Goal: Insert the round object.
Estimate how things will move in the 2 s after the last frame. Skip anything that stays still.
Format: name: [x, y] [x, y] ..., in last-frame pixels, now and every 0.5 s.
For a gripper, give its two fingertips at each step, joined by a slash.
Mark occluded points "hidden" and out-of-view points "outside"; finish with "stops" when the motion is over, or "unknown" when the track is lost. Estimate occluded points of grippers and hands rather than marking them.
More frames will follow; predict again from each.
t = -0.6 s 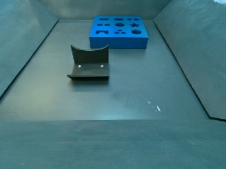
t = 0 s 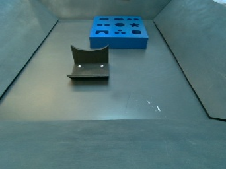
brown cylindrical peg: hidden [125, 2] [124, 8] [121, 13] [121, 20]
robot gripper: outside outside [119, 5]/[131, 6] [115, 11]/[127, 12] [116, 18]/[127, 19]

